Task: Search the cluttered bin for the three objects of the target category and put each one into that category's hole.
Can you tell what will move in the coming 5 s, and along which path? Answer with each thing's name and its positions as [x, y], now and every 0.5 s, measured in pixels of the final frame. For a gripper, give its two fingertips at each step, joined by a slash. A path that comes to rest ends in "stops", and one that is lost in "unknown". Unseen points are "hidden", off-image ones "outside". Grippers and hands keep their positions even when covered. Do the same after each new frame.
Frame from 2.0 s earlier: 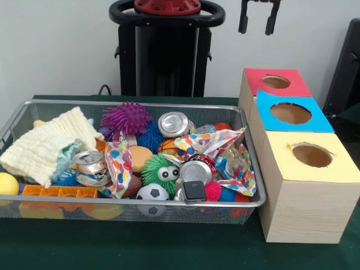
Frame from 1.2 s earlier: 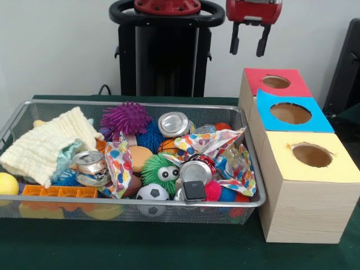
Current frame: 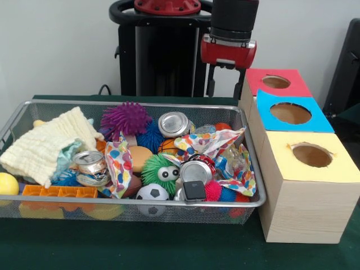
gripper: [230, 98]/[211, 95] [242, 100]/[222, 97] [245, 110]/[224, 107] [249, 119]/[228, 116] [247, 129]/[226, 126] [245, 140]/[224, 136] [248, 147]/[227, 144] [248, 155]/[226, 152] [246, 160]/[222, 157] [247, 163]/[223, 159] [243, 164]/[219, 161]

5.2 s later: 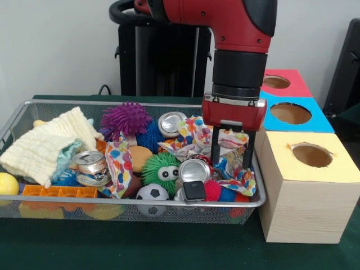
red and black soda can: [196, 169] [193, 168] [188, 169] stops
gripper: [237, 166]/[214, 163] [229, 168]/[206, 164] [228, 169]/[206, 165] [228, 168]/[206, 165] [230, 167]/[208, 164] [240, 166]/[218, 163] [244, 165]/[222, 163] [244, 165]/[222, 163] [243, 166]/[221, 163] [238, 169]/[217, 166] [236, 171]/[216, 168]

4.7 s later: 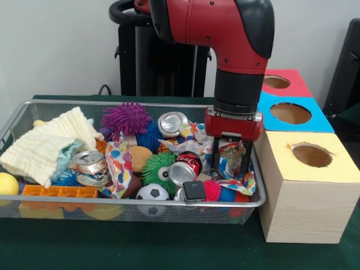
polka-dot wrapping paper sheet: [239, 175] [239, 175] [239, 176] [238, 179] [238, 181] [237, 181] [237, 180] [236, 180] [232, 178] [232, 178] [232, 172]
crumpled polka-dot paper: [200, 141] [199, 141] [198, 141] [194, 141] [192, 140] [191, 140] [190, 139] [189, 139] [186, 139] stops
crushed plastic bottle with blue label: [226, 164] [226, 164] [225, 165] [225, 167] [224, 168] [223, 168] [223, 168] [222, 168] [218, 166] [218, 166] [218, 159]
gripper: [237, 170]/[216, 167] [236, 171]/[216, 168] [235, 172]/[215, 169] [234, 179]/[213, 176] [230, 185]/[210, 182] [230, 186]/[209, 183] [228, 186]/[208, 183] [228, 185]/[208, 182] [218, 183]/[218, 183] stops

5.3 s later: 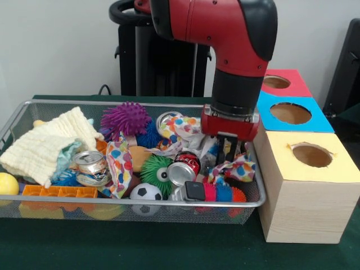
polka-dot wrapping paper sheet: [232, 168] [231, 159] [227, 159] [202, 154] [146, 142] [133, 137] [138, 134] [137, 130] [136, 129] [135, 128] [135, 124]
crumpled polka-dot paper: [184, 137] [189, 136] [189, 136] [186, 134] [173, 129] [177, 130] [192, 136] stops
red and black soda can: [184, 168] [184, 168] [184, 168] [176, 170] [156, 175] [150, 176] stops
crushed plastic bottle with blue label: [218, 155] [219, 150] [219, 150] [218, 151] [219, 153] [221, 154] [223, 155] [224, 166] stops
gripper: [220, 167]/[220, 167] [225, 149]/[225, 149] [223, 150]/[223, 150] [199, 144]/[199, 144] [130, 125]/[130, 125] [125, 120]/[125, 120] [137, 118]/[137, 118] [130, 116]/[130, 116] [137, 118]/[119, 113] [141, 118]/[122, 113] [144, 108]/[125, 103]

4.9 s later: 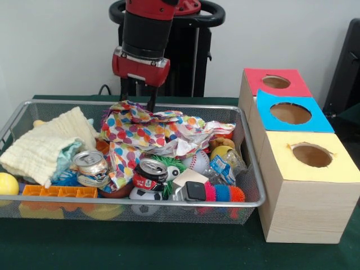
polka-dot wrapping paper sheet: [135, 127] [132, 118] [125, 117] stops
gripper: [143, 113]/[123, 108] [169, 88]/[148, 83] [216, 84]/[194, 81] [219, 106]/[198, 102] [211, 122]/[191, 118] [222, 126]/[202, 122] [233, 132]/[214, 127] [225, 145]/[207, 139] [225, 148]/[207, 141] [229, 147]/[211, 140] [238, 149]/[219, 142]

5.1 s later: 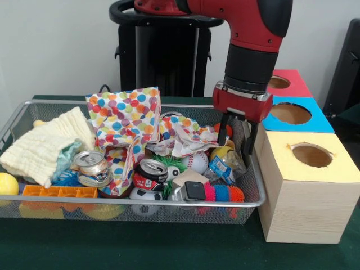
gripper: [239, 150]/[220, 143] [242, 154]/[222, 148] [229, 157]/[209, 150] [225, 158]/[206, 151] [225, 159]/[205, 152] [223, 162]/[204, 154] [223, 163]/[204, 155] [226, 162]/[208, 155] [226, 162]/[208, 155] [223, 164]/[205, 157] [220, 166]/[202, 158]

